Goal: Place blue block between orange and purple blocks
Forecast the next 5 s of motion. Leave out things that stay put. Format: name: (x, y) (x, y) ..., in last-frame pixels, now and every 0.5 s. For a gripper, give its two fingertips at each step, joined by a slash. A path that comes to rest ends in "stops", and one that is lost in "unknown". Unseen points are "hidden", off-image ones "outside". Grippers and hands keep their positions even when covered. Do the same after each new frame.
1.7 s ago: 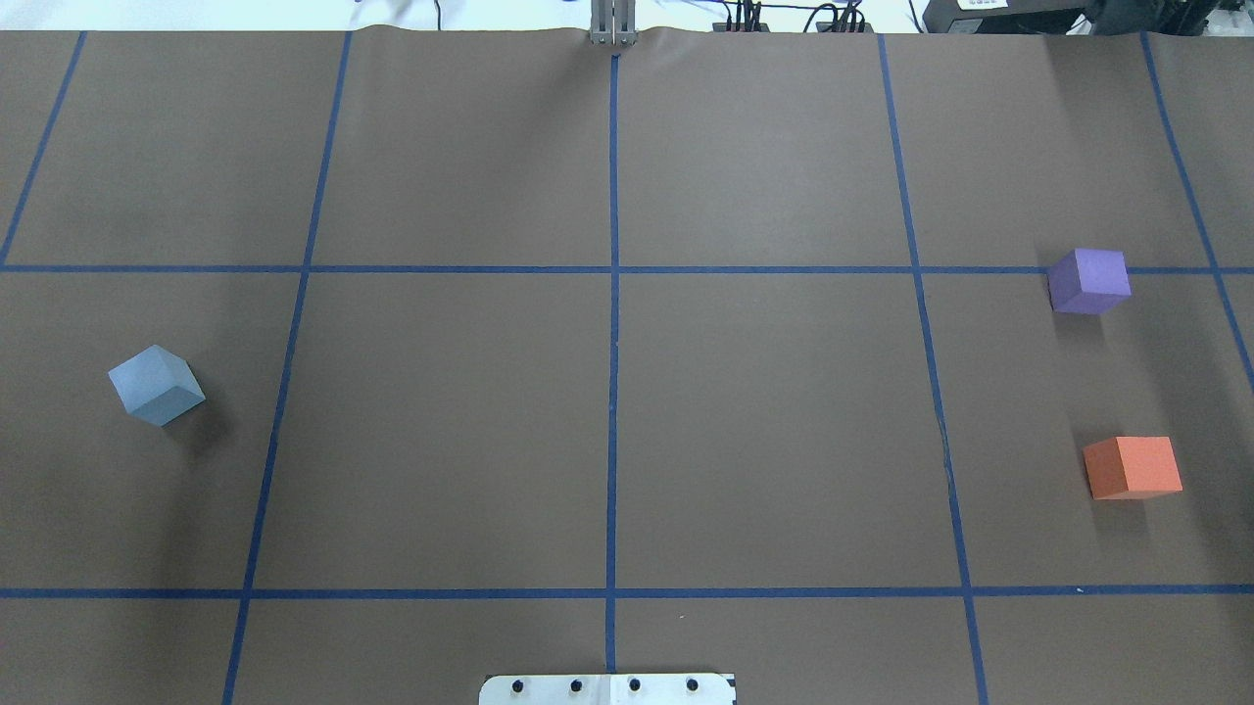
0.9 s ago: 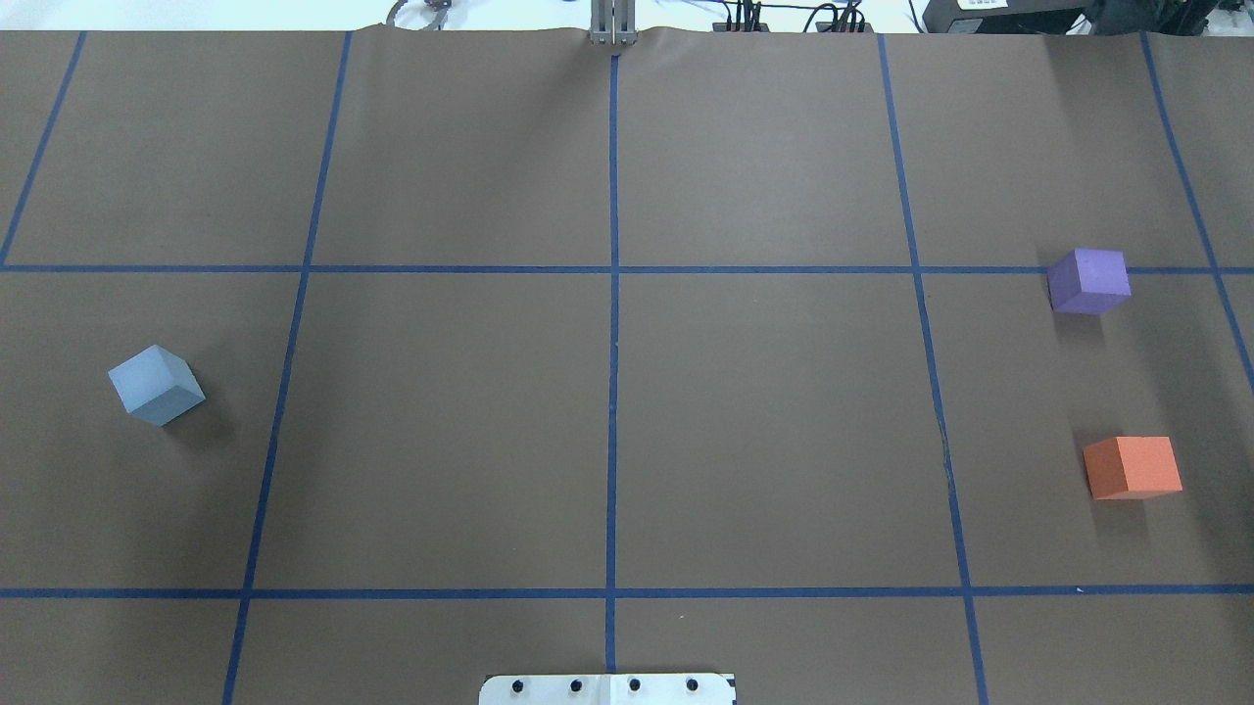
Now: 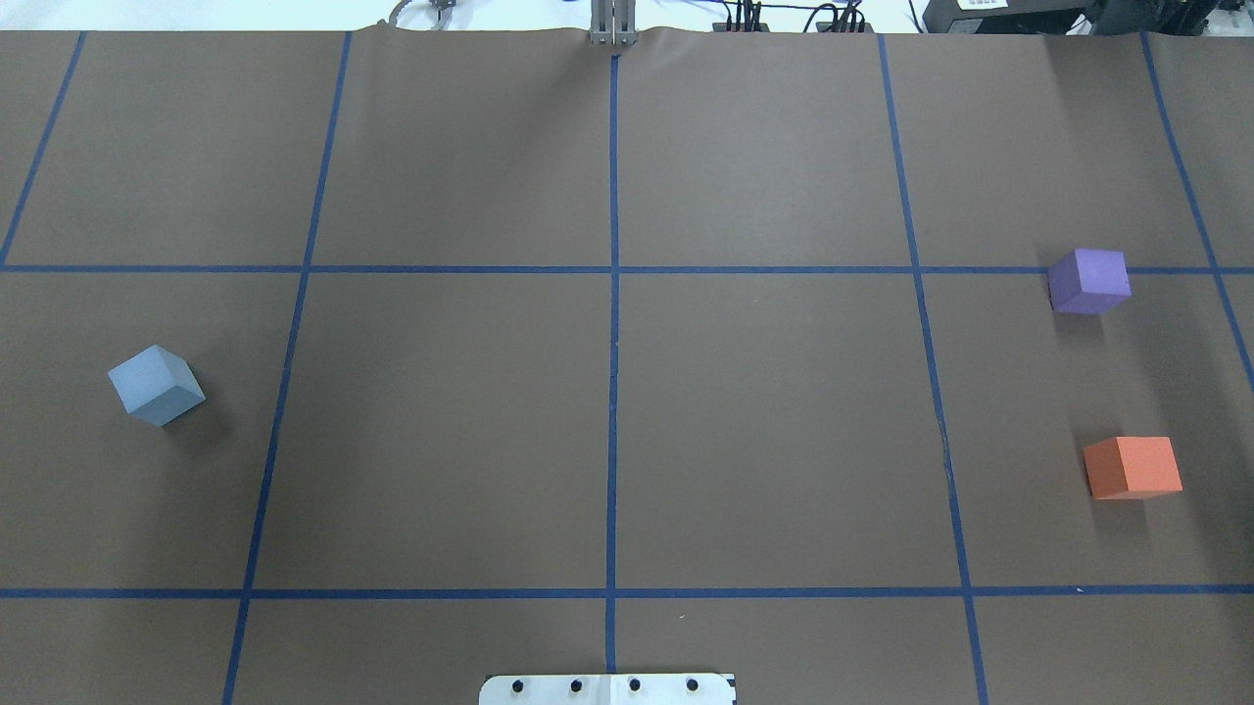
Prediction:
light blue block: (157, 386) (157, 386) (157, 386) (157, 386) (157, 386) (157, 386) (157, 388) (173, 379) (275, 354) (431, 332) (547, 332)
robot's left gripper: outside outside/(74, 275) (74, 352)/(152, 322) (88, 377)/(167, 348) (101, 396)/(180, 367) (108, 401)/(186, 373) (110, 398)/(181, 373) (138, 385)/(186, 369) (235, 337)/(283, 323) (404, 325)/(450, 320) (549, 319)/(592, 319)

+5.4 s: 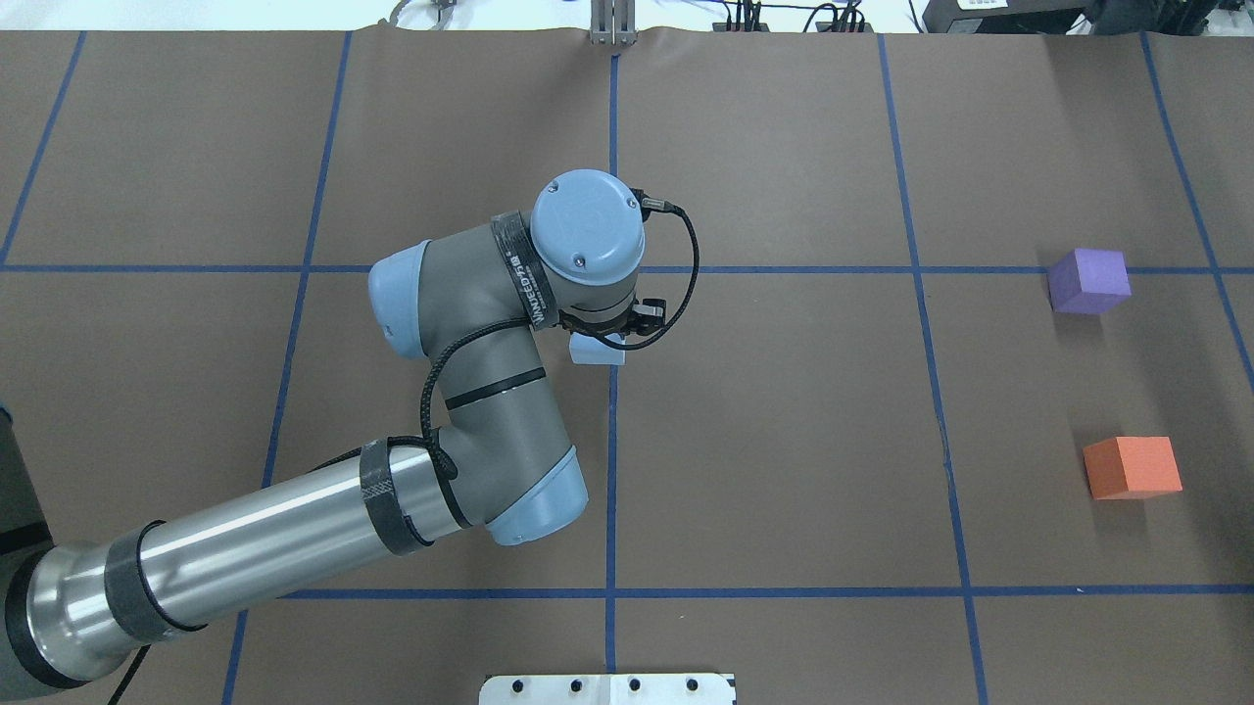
light blue block: (598, 333) (608, 350) (617, 354) stops
robot's left gripper: (577, 326)/(618, 330) (589, 346)/(628, 350) (588, 343)/(651, 347) (589, 326)/(663, 328) (514, 259)/(592, 254) (374, 250)/(451, 255) (207, 237)/(285, 253) (128, 222)/(207, 242) stops
robot's right gripper: outside outside outside outside (1082, 214)/(1159, 217) (838, 226)/(933, 228) (674, 302)/(763, 302) (594, 331)/(674, 332) (578, 348)/(655, 347) (585, 355)/(658, 353) (582, 367)/(652, 365)

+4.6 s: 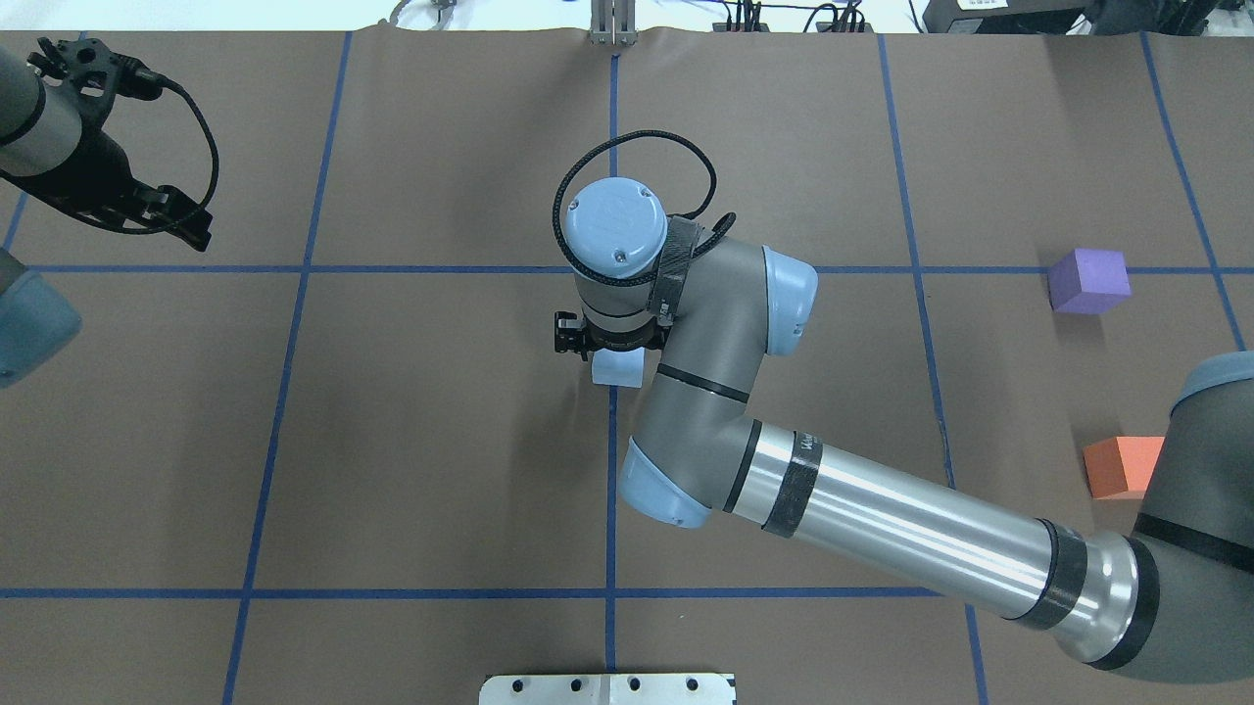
light blue block: (619, 354) (619, 354) (704, 317) (815, 277) (995, 259) (1081, 296) (1103, 324) (1119, 344) (1117, 351) (1110, 365) (1106, 372)
robot's left gripper: (123, 221)/(202, 242) (124, 222)/(203, 242) (124, 221)/(203, 242) (120, 224)/(199, 246) (79, 217)/(159, 240) (7, 200)/(88, 231) stops
robot's right gripper: (585, 357)/(657, 355) (582, 368)/(651, 365) (609, 336)/(655, 336) (775, 286)/(827, 289) (960, 279)/(1013, 275) (1050, 315)/(1098, 308) (1074, 341)/(1119, 336) (1090, 361)/(1135, 356) (1089, 367)/(1134, 364) (1082, 380)/(1124, 377) (1073, 388)/(1142, 382)

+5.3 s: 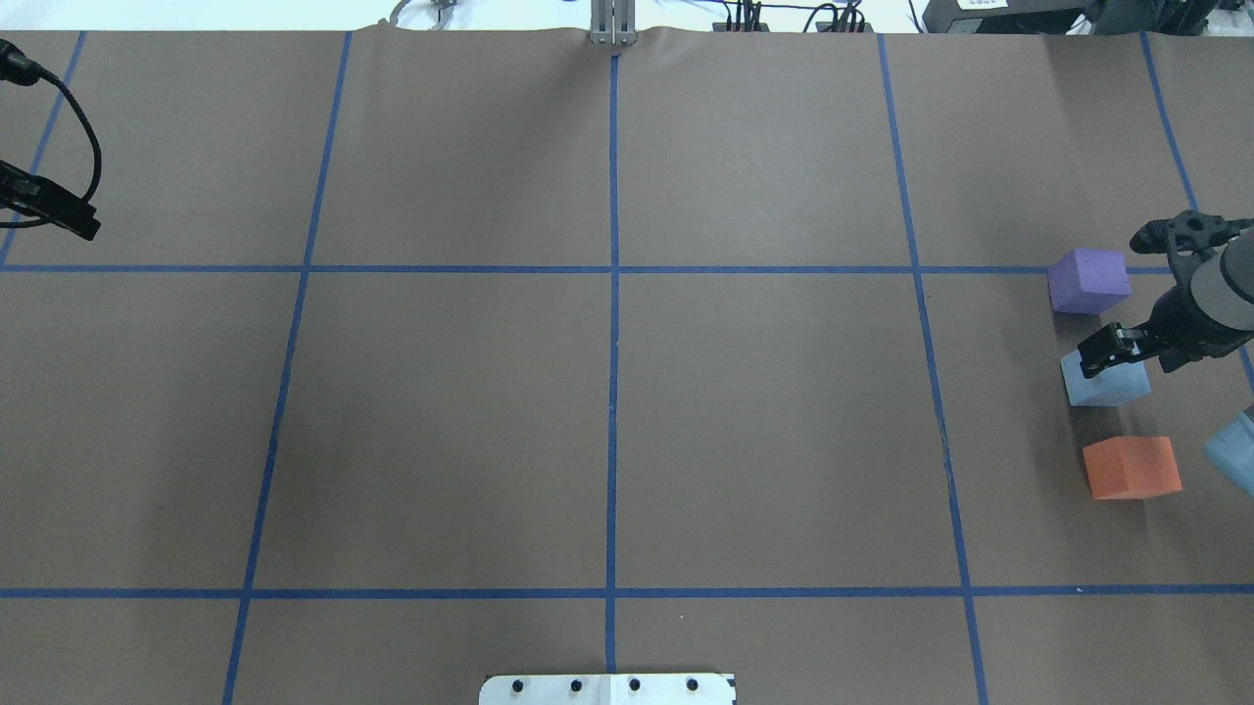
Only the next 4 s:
robot's left gripper: (7, 199)/(88, 230) outside/(70, 219) outside outside outside stops
robot's right gripper: (1081, 374)/(1154, 369) (1169, 309)/(1243, 305) outside outside outside outside outside outside outside

